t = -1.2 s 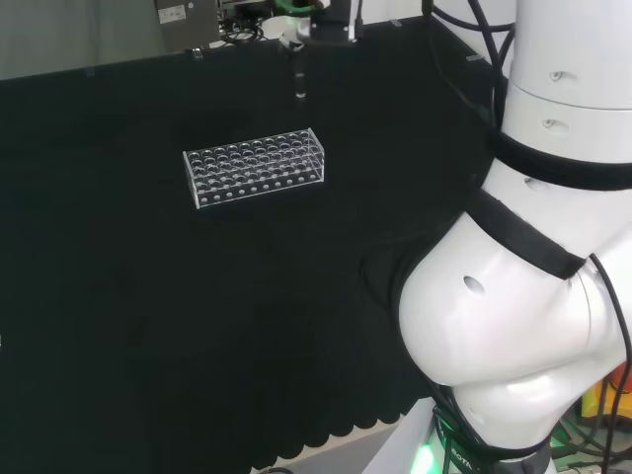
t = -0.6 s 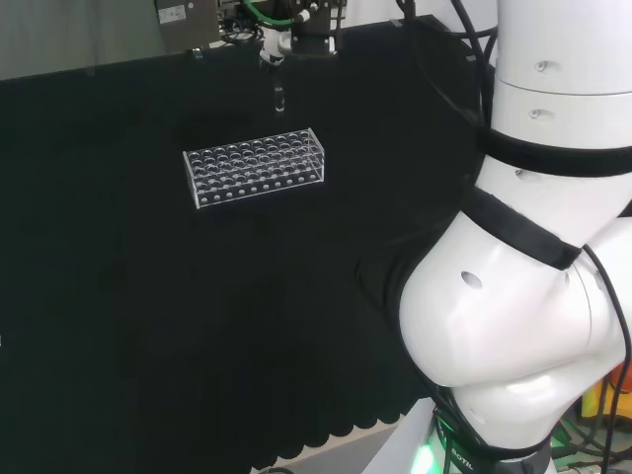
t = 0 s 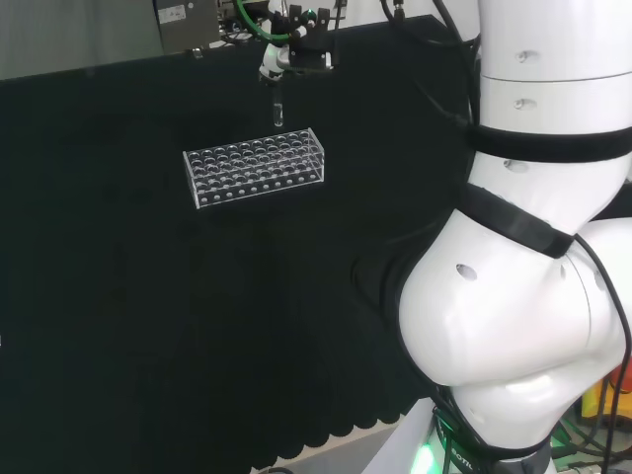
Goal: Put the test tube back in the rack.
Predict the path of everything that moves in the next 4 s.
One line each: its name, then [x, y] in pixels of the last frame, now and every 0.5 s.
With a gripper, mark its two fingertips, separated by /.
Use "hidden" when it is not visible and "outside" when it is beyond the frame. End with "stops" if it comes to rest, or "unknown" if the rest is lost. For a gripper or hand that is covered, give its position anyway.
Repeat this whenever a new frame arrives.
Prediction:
clear test tube: [278, 103] [278, 114] [278, 118] [279, 123] [279, 127] [280, 133] [281, 144] [278, 152] [280, 157]
robot gripper: [272, 82]/[280, 88] [272, 94]/[280, 100] [273, 99]/[282, 105] [275, 105]/[283, 110] [274, 109]/[283, 113] [274, 115]/[284, 119] [275, 127]/[285, 130] [273, 135]/[282, 137] [271, 134]/[291, 137]

